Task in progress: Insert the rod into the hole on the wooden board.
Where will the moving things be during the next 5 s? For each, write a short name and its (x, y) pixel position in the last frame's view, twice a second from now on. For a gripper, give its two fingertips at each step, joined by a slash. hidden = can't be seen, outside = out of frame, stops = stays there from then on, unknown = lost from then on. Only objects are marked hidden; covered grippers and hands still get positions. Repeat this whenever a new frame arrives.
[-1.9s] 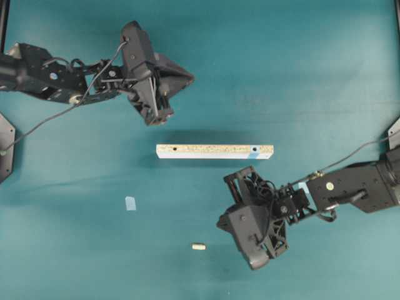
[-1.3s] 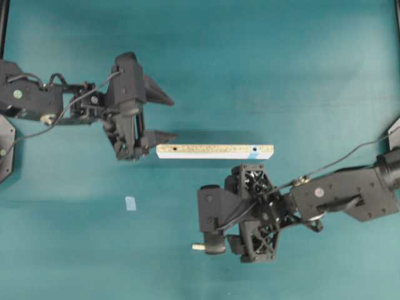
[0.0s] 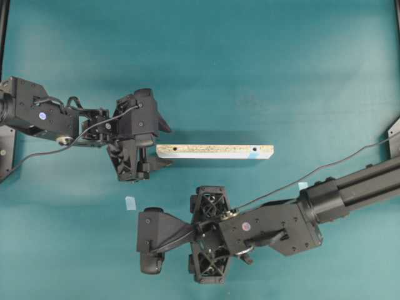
robot's left gripper: (170, 126)/(172, 166) (170, 126)/(172, 166) (170, 127)/(172, 166) (171, 131)/(171, 170) (171, 132)/(171, 171) (171, 132)/(171, 172) (171, 133)/(171, 173) (171, 134)/(171, 174) (170, 134)/(170, 174) (170, 134)/(170, 174) (167, 137)/(167, 176)
robot's right gripper: (186, 256)/(193, 214) (184, 262)/(190, 224) (182, 263)/(188, 226) (182, 261)/(188, 227) (181, 258)/(185, 232) (184, 254)/(186, 241) (184, 254)/(186, 241) (184, 253)/(186, 240) (184, 247)/(185, 243) (180, 239)/(181, 235) (183, 222)/(183, 217)

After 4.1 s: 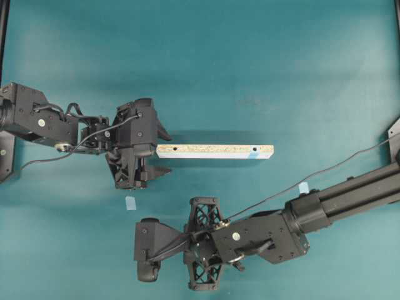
small wooden rod: hidden hidden hidden (214, 183) (217, 158) (221, 133) (238, 122) (263, 118) (260, 128) (253, 139) (252, 145)
robot's left gripper: (170, 134)/(170, 174) (170, 134)/(170, 174) (167, 138)/(167, 178) (167, 142)/(166, 181) (167, 142)/(166, 182) (175, 133)/(177, 171) (176, 141)/(177, 162) (176, 145)/(176, 157) stops
robot's right gripper: (183, 247)/(184, 242) (178, 234)/(178, 230) (189, 217)/(190, 212) (212, 185)/(212, 180) (211, 152)/(210, 147) (213, 120)/(212, 114) (255, 124)/(254, 119) (268, 120)/(268, 115) (265, 131)/(265, 126) (258, 140)/(258, 136) (256, 146)/(256, 142)

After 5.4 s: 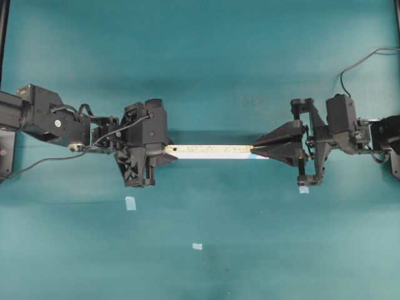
robot's right gripper: (255, 148)/(255, 144) (255, 147)/(255, 143) (252, 151)/(251, 147) (252, 148)/(252, 144) (252, 145)/(252, 141) (253, 147)/(253, 143) (257, 147)/(257, 143) (263, 148)/(264, 144) (259, 150)/(259, 146) stops

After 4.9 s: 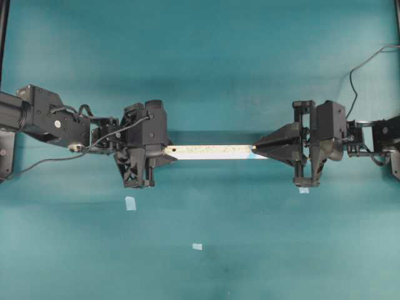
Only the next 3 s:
robot's left gripper: (175, 147)/(175, 159) (176, 147)/(176, 160) (176, 147)/(176, 160) (176, 147)/(176, 160) (174, 136)/(174, 175) (173, 126)/(175, 165) (167, 121)/(168, 162)
robot's right gripper: (259, 152)/(259, 148) (262, 154)/(262, 150) (260, 169)/(262, 136) (260, 159)/(262, 125) (262, 155)/(265, 121) (265, 154)/(267, 119) (282, 154)/(283, 119)

